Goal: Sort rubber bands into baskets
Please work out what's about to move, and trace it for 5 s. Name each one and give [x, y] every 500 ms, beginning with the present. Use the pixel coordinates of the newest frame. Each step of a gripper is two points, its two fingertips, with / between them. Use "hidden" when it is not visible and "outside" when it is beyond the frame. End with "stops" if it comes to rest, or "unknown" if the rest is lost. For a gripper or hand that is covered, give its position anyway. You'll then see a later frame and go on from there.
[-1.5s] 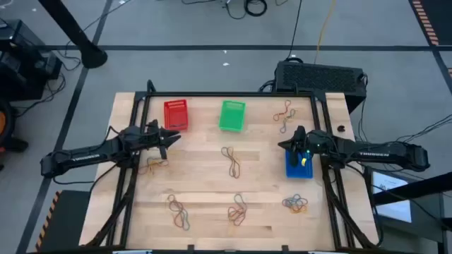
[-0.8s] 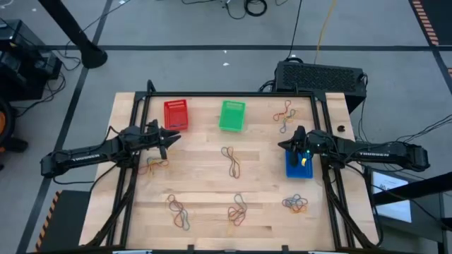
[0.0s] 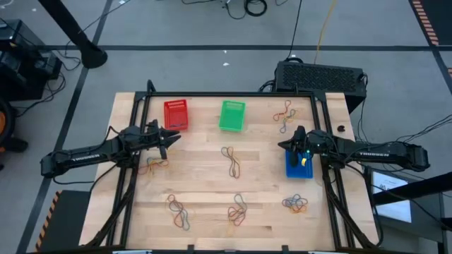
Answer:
robot's left gripper: [180, 133]/[181, 137] [180, 133]/[181, 137] [180, 133]/[181, 137] [180, 133]/[181, 137] [180, 133]/[181, 137] [180, 132]/[181, 136] [178, 127]/[180, 130] [178, 123]/[179, 128] [184, 137]/[184, 142] [191, 148]/[190, 154] [199, 168]/[197, 174]
robot's right gripper: [278, 144]/[278, 144] [278, 144]/[278, 144] [278, 144]/[278, 144] [278, 144]/[278, 144] [278, 144]/[278, 144] [278, 144]/[278, 144] [275, 141]/[275, 141] [271, 127]/[271, 127] [245, 161]/[245, 161] [236, 203]/[236, 203] [233, 199]/[233, 199]

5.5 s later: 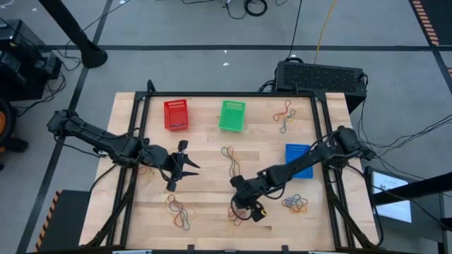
red rubber band: [237, 214] [237, 214] [237, 214] [235, 214] [234, 188] [276, 158] [285, 156] hidden hidden hidden hidden
robot's left gripper: [200, 168]/[199, 174] [200, 168]/[198, 174] [200, 168]/[198, 174] [199, 168]/[198, 174] [199, 168]/[198, 174] [195, 151]/[195, 156] [195, 146]/[195, 152] [195, 146]/[196, 152] [195, 146]/[196, 152] [192, 130]/[194, 135] [194, 136]/[195, 141]
robot's right gripper: [237, 209]/[236, 207] [239, 214]/[235, 209] [238, 215]/[236, 211] [233, 208]/[233, 208] [238, 185]/[238, 185] [280, 150]/[280, 150] [300, 153]/[300, 153] [315, 158]/[315, 158] [305, 158]/[305, 158] stops

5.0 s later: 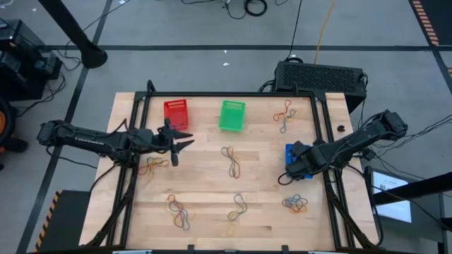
red rubber band: [282, 111] [282, 111] hidden hidden hidden hidden hidden hidden [272, 114] [268, 141] hidden
robot's right gripper: [303, 159]/[305, 156] [289, 158]/[291, 155] [277, 135]/[278, 134] [271, 118]/[272, 118] [269, 122]/[273, 119] [272, 121]/[276, 118] [274, 122]/[275, 121] [273, 114]/[273, 114] [272, 111]/[272, 111] [269, 140]/[269, 140] [291, 147]/[291, 147]

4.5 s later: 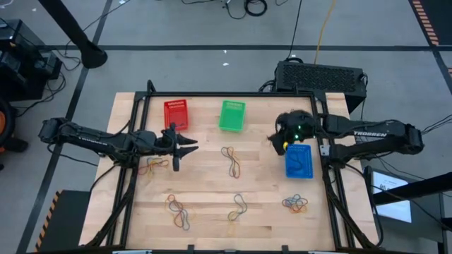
red rubber band: [268, 141] hidden hidden hidden hidden hidden hidden hidden [297, 166] stops
robot's left gripper: [198, 143]/[199, 148] [197, 144]/[198, 149] [197, 144]/[197, 150] [197, 144]/[197, 150] [197, 145]/[197, 151] [196, 155]/[195, 160] [189, 168]/[188, 173] [191, 178]/[189, 183] stops
robot's right gripper: [269, 140]/[269, 140] [291, 147]/[291, 147] [301, 156]/[301, 156] [303, 162]/[303, 162] [300, 163]/[300, 163] [299, 165]/[302, 163] [298, 166]/[301, 163] [267, 175]/[269, 172] [257, 212]/[256, 208] [286, 216]/[287, 212] [304, 209]/[304, 205]

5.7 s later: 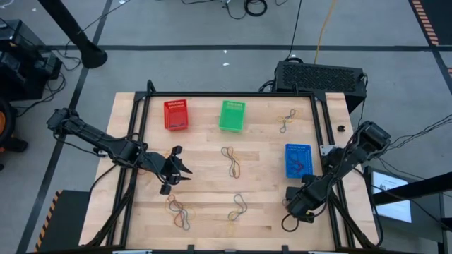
red rubber band: hidden hidden hidden [286, 189] [277, 175] [286, 158] [287, 158] hidden hidden hidden hidden
gray rubber band: [295, 202] [291, 199] [288, 196] [285, 193] [269, 198] stops
robot's right gripper: [306, 203]/[307, 199] [308, 201]/[308, 200] [310, 196]/[310, 196] [289, 183]/[289, 183] [282, 169]/[282, 169] [302, 148]/[302, 148] [302, 143]/[302, 143] [301, 139]/[301, 139] [302, 142]/[302, 142] [306, 158]/[306, 158] [299, 155]/[299, 155]

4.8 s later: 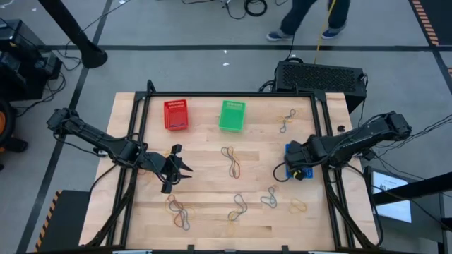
red rubber band: [176, 211] [176, 211] [176, 211] [176, 211] [176, 211] [176, 211] [176, 211] [176, 211] [178, 209] [191, 200] [204, 192]
robot's left gripper: [193, 171]/[192, 177] [193, 171]/[192, 177] [194, 172]/[193, 178] [194, 174]/[192, 179] [184, 195]/[182, 200] [181, 202]/[179, 207] [177, 205]/[175, 210] [175, 206]/[174, 209] [181, 209]/[180, 209] [196, 196]/[196, 196] [204, 187]/[204, 187]
robot's right gripper: [301, 158]/[301, 158] [300, 155]/[301, 153] [276, 160]/[279, 156] [236, 178]/[236, 173] [218, 193]/[217, 187] [218, 197]/[217, 192] [219, 197]/[218, 192] [219, 197]/[218, 191] [217, 196]/[217, 191] [212, 196]/[212, 190] [211, 193]/[210, 179]

